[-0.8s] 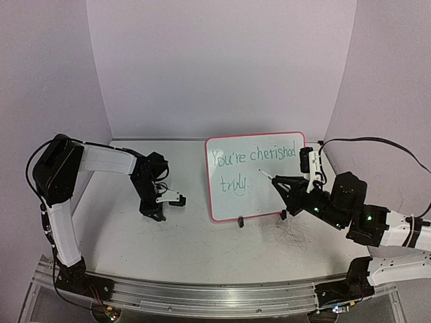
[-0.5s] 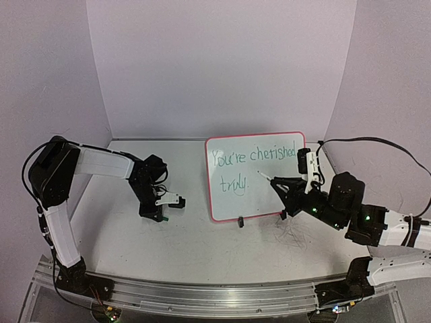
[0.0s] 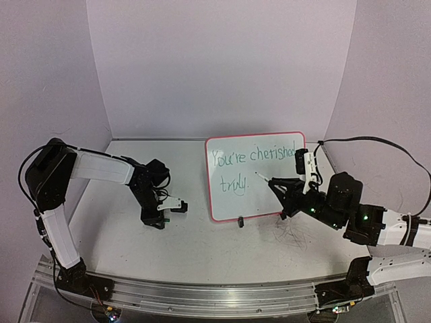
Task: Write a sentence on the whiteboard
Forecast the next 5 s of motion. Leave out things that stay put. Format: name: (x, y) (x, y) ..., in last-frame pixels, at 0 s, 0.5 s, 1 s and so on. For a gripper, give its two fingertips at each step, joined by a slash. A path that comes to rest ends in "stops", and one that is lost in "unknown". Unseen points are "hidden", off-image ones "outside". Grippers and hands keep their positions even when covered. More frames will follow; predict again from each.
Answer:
white marker pen: (271, 182) (270, 182) (265, 180) (235, 179) (224, 192) (218, 203) (215, 207) (214, 208) (214, 207) (215, 206) (210, 206)
green marker cap: (166, 220) (166, 221) (174, 211) (188, 203) hidden hidden hidden hidden hidden hidden hidden
left gripper: (162, 228)/(164, 217) (164, 223)/(166, 219) (172, 214)/(171, 209) (187, 205)/(185, 201) (193, 207)/(192, 202) (196, 208)/(195, 203) stops
right gripper: (268, 184)/(271, 179) (267, 183)/(271, 179) (262, 181)/(265, 176) (231, 180)/(232, 176) (219, 194)/(220, 190) (211, 205)/(211, 201) (208, 209)/(209, 205) (207, 210)/(207, 206) (207, 209)/(208, 205) (207, 208)/(208, 204) (204, 209)/(204, 204)

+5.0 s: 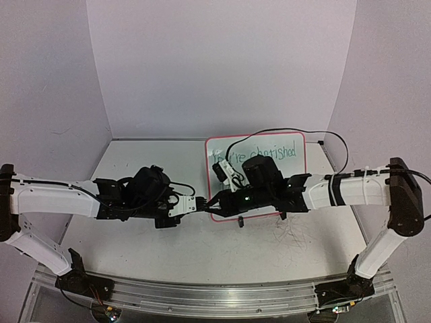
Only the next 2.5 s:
white marker pen: (211, 207) (204, 205) (202, 210) (208, 220) (220, 235) (232, 251)
left gripper: (197, 209)/(196, 204) (192, 207)/(191, 202) (193, 215)/(193, 211) (190, 216)/(194, 207) (183, 210)/(194, 191) (176, 203)/(195, 176)
right gripper: (204, 209)/(204, 205) (198, 207)/(198, 203) (195, 211)/(195, 206) (202, 215)/(202, 210) (219, 219)/(220, 214) (235, 224)/(237, 219)

